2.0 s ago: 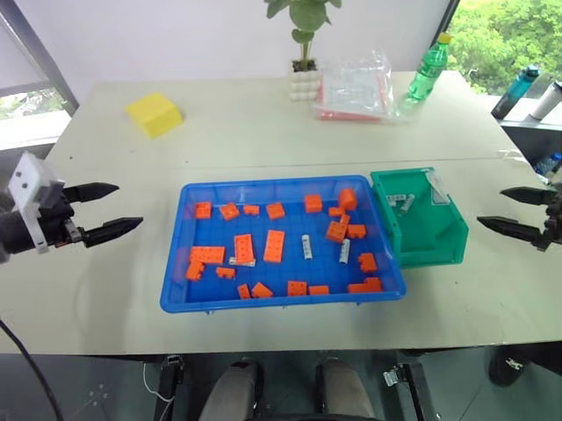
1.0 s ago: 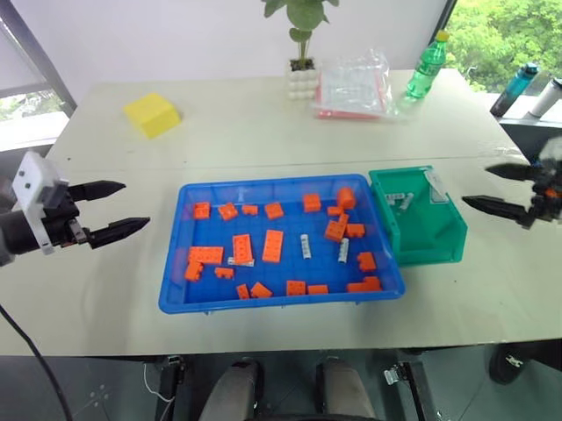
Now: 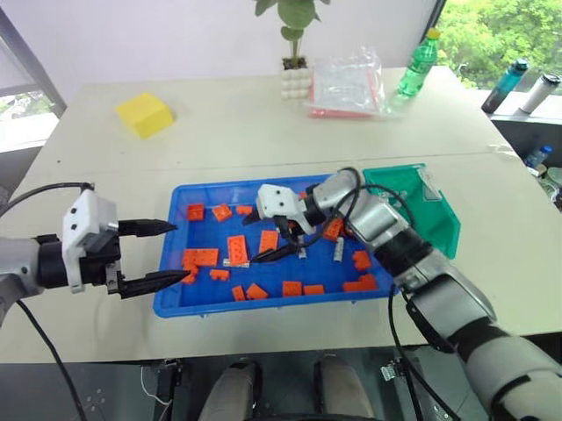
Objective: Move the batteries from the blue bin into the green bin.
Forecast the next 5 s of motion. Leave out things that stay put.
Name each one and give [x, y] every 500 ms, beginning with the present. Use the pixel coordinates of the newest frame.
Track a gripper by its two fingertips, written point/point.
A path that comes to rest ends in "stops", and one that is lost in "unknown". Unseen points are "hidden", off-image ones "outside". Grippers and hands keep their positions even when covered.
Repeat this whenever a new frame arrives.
white battery: [236, 263] [236, 263] [235, 263] [232, 265] [232, 265] [233, 264] [235, 263] [236, 261] [304, 232] [390, 196] [400, 219]
long orange brick: [237, 250] [240, 251] [242, 252] [239, 251] [238, 245] [239, 242] [241, 240] [242, 237] stops
left gripper: [177, 227]/[191, 272] [179, 223]/[193, 269] [183, 219]/[197, 267] [184, 219]/[198, 265] [182, 213]/[197, 261] [183, 213]/[196, 260] [185, 216]/[196, 263] [187, 218]/[196, 265] [195, 217]/[208, 261] [204, 216]/[221, 256] [212, 213]/[232, 251]
right gripper: [242, 223]/[250, 261] [232, 228]/[243, 266] [223, 234]/[237, 270] [226, 242]/[235, 269] [213, 226]/[216, 240] [218, 227]/[217, 241] [231, 239]/[227, 260] [245, 252]/[238, 279] [309, 227]/[303, 240] [392, 194]/[386, 201] [421, 177]/[395, 195]

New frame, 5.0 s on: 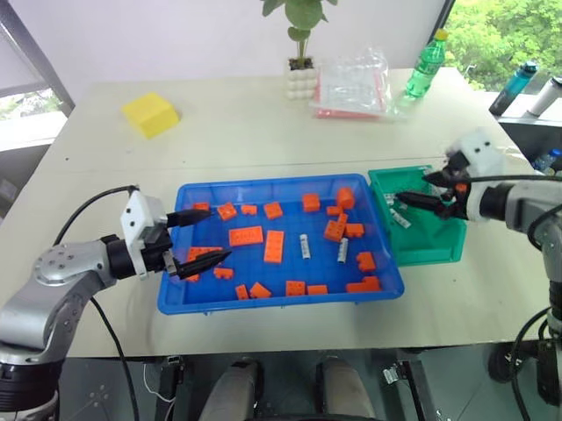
white battery: [305, 246] [308, 246] [306, 246] [331, 235] [424, 203] [436, 244] hidden hidden hidden [435, 243] [435, 243]
left gripper: [212, 213]/[232, 251] [211, 218]/[232, 254] [210, 215]/[232, 253] [214, 208]/[236, 247] [221, 210]/[241, 249] [225, 209]/[244, 247] [223, 211]/[244, 250] [219, 208]/[243, 246] [223, 206]/[245, 245] [226, 204]/[248, 241] [225, 202]/[248, 239]
right gripper: [421, 177]/[395, 195] [319, 210]/[301, 233] [313, 238]/[294, 258] [330, 231]/[325, 238] [418, 191]/[407, 199] [399, 201]/[376, 217] [360, 238]/[339, 255] [352, 239]/[336, 253] [346, 242]/[336, 250] [344, 240]/[331, 256] [336, 241]/[326, 259]

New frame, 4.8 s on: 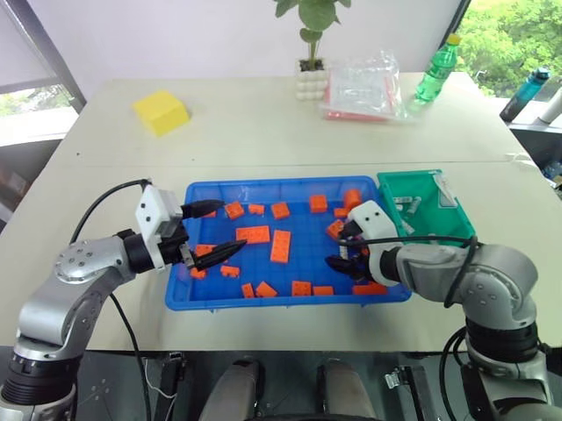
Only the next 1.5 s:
white battery: [343, 252] [332, 256] [393, 225] [429, 211]
left gripper: [225, 203]/[248, 240] [226, 201]/[249, 238] [224, 197]/[243, 235] [223, 192]/[241, 231]
right gripper: [339, 235]/[325, 259] [333, 251]/[328, 261] [396, 224]/[389, 231] [432, 212]/[423, 218]

